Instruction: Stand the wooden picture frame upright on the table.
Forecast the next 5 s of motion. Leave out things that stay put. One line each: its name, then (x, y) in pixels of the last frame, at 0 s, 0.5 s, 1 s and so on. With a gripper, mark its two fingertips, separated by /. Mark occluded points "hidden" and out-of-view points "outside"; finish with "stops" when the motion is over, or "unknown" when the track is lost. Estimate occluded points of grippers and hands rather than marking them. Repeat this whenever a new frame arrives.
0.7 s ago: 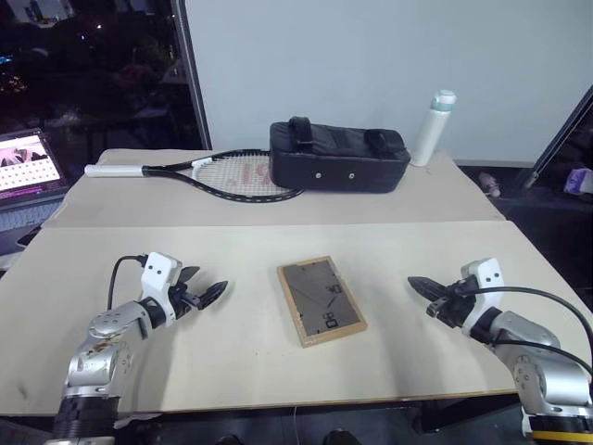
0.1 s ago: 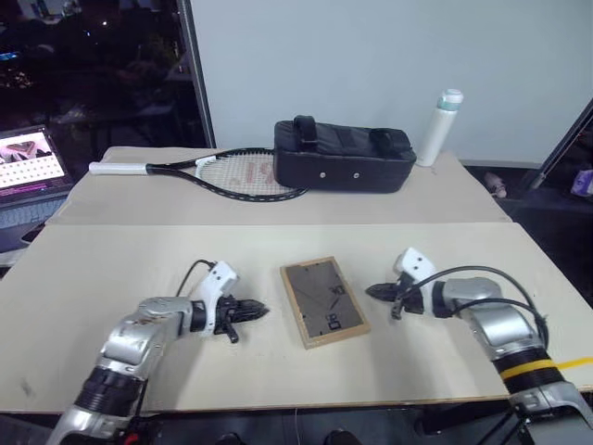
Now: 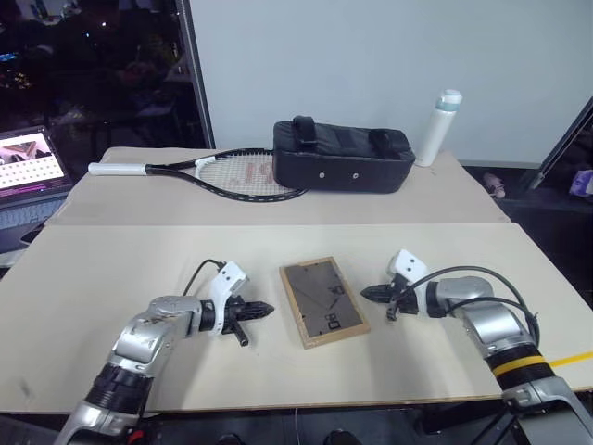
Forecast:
wooden picture frame: (322, 300) (300, 306) (289, 310) (294, 309) (297, 306) (301, 300) (323, 294) (320, 291) (314, 284) stops
left gripper: (275, 309)/(271, 306) (254, 314)/(250, 312) (249, 317)/(245, 315) (278, 318)/(273, 318) (301, 319)/(295, 322) (302, 319)/(295, 322) (321, 313)/(313, 317) (319, 308)/(310, 312) (312, 295)/(305, 299) (312, 290)/(305, 294) (314, 289)/(306, 293)
right gripper: (359, 293)/(362, 291) (335, 306)/(337, 304) (323, 316)/(326, 314) (328, 322)/(330, 320) (339, 308)/(342, 305) (353, 271)/(356, 266) (316, 278)/(322, 259) (321, 298)/(332, 268) (351, 273)/(354, 270) (367, 245)/(356, 280) (353, 251)/(349, 272)

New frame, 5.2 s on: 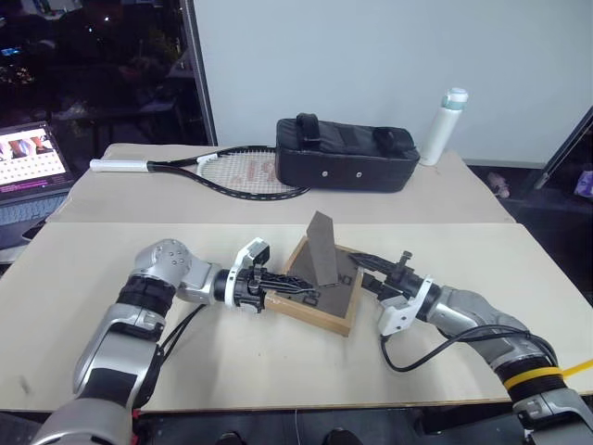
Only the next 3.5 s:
wooden picture frame: (316, 284) (337, 255) (385, 178) (360, 226) (347, 252) (354, 260) stops
left gripper: (314, 288)/(307, 292) (276, 270)/(278, 257) (256, 267)/(246, 259) (260, 288)/(246, 273) (264, 296)/(248, 279) (267, 299)/(251, 281) (267, 296)/(250, 278) (251, 277)/(223, 263)
right gripper: (347, 254)/(347, 269) (357, 244)/(357, 254) (367, 225)/(376, 218) (350, 267)/(359, 262) (343, 291)/(351, 286) (344, 301)/(355, 294) (379, 326)/(392, 315) (420, 293)/(453, 285)

